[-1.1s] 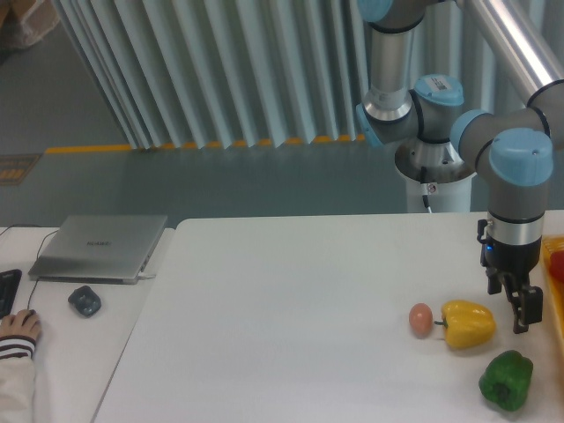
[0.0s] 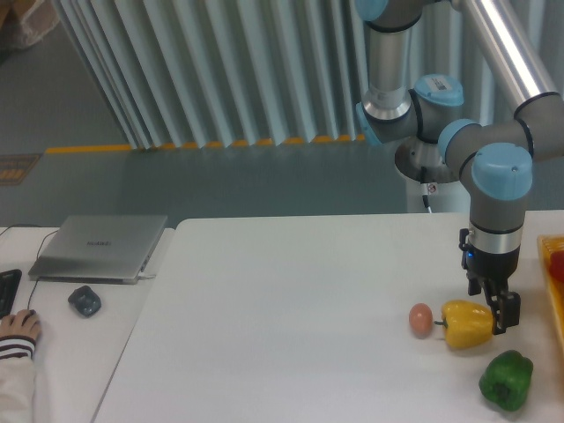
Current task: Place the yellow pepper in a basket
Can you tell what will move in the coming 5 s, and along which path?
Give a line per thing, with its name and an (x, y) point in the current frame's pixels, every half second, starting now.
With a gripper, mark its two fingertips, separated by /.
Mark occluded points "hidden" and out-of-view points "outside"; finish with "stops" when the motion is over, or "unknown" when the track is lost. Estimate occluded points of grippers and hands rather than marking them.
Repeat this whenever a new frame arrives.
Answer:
gripper: (499, 331)/(476, 295) (484, 336)/(464, 300) (478, 339)/(460, 302) (486, 332)/(465, 295) (482, 336)/(460, 298) (479, 340)/(459, 302) (473, 329)/(468, 320) (488, 316)/(482, 306) (537, 310)/(528, 301) outside outside

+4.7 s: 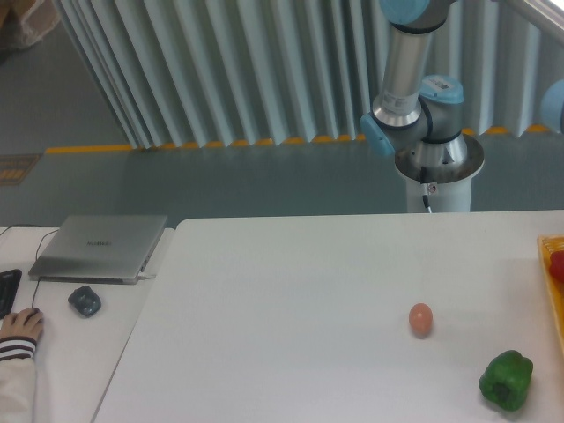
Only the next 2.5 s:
gripper: outside outside outside outside outside (526, 310)/(501, 275)

